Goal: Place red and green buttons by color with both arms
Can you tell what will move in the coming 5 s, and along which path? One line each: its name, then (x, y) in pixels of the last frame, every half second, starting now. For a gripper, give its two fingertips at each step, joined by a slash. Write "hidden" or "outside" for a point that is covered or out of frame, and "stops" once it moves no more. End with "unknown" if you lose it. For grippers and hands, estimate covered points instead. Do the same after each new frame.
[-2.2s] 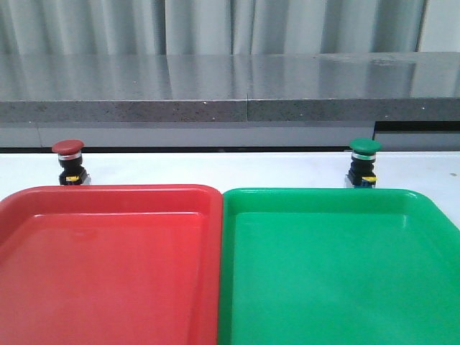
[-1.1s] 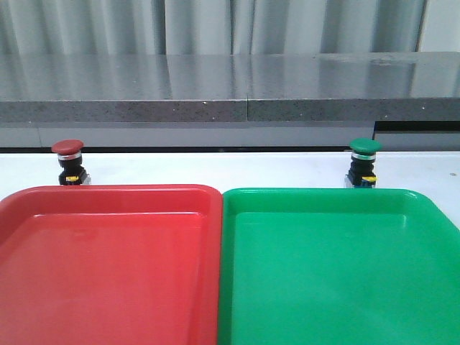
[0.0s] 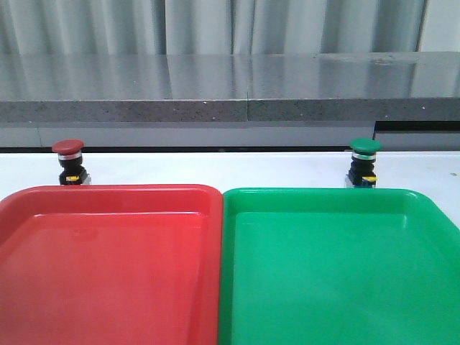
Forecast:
red push button: (72, 165) (72, 165) (72, 165) (72, 165) (72, 165) (70, 155) (63, 122) (65, 163) (76, 205) (81, 212) (83, 211)
robot's left gripper: outside outside (12, 105)/(67, 101) (56, 146)/(104, 145) (69, 160)/(108, 159) (76, 161)/(98, 161) (56, 98)/(80, 95) (71, 153)/(98, 149) (81, 194)/(108, 191) (89, 206)/(123, 202) (90, 201)/(147, 196)

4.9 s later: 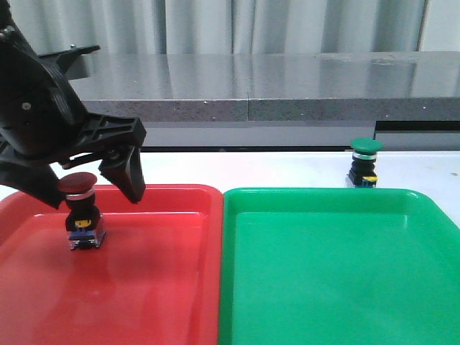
robot's left gripper: (91, 211)/(148, 206) (31, 113)/(91, 105) outside outside stops

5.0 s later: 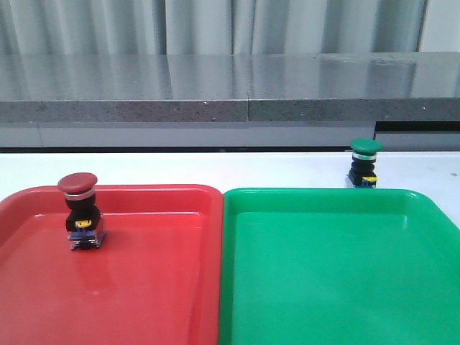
robot's right gripper: outside outside outside outside outside outside outside (363, 95)/(404, 99) (345, 134)/(382, 135) (343, 163)/(378, 164) (349, 153)/(375, 154)

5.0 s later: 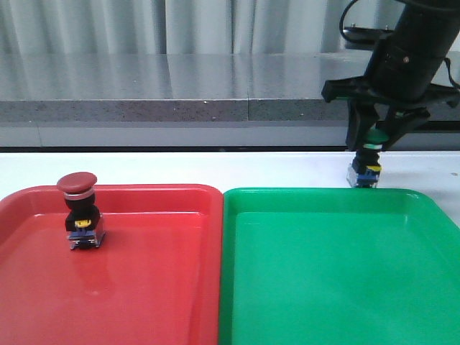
green push button: (367, 159) (371, 103) (364, 142) (357, 180) (351, 211) stops
robot's right gripper: (349, 153)/(375, 154) (349, 96)/(377, 98) (346, 168)/(378, 170) (339, 184)/(370, 187) (328, 200)/(363, 203) (319, 162)/(367, 167) outside/(439, 2) outside stops

